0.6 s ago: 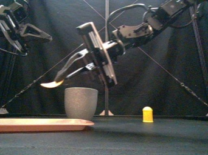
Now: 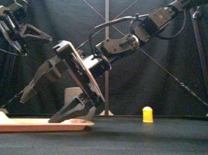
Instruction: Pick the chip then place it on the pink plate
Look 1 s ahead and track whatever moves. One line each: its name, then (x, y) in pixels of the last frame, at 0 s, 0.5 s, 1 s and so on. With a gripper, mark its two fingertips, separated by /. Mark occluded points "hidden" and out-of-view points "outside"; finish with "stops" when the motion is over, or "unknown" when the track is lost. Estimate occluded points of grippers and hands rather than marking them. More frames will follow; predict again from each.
yellow potato chip: (5, 118) (9, 121) (18, 120)
left gripper: (52, 39)/(50, 40) (51, 38)/(50, 39) (51, 34)/(50, 36)
right gripper: (22, 102)/(49, 122) (54, 60)/(70, 86) (99, 35)/(102, 61)

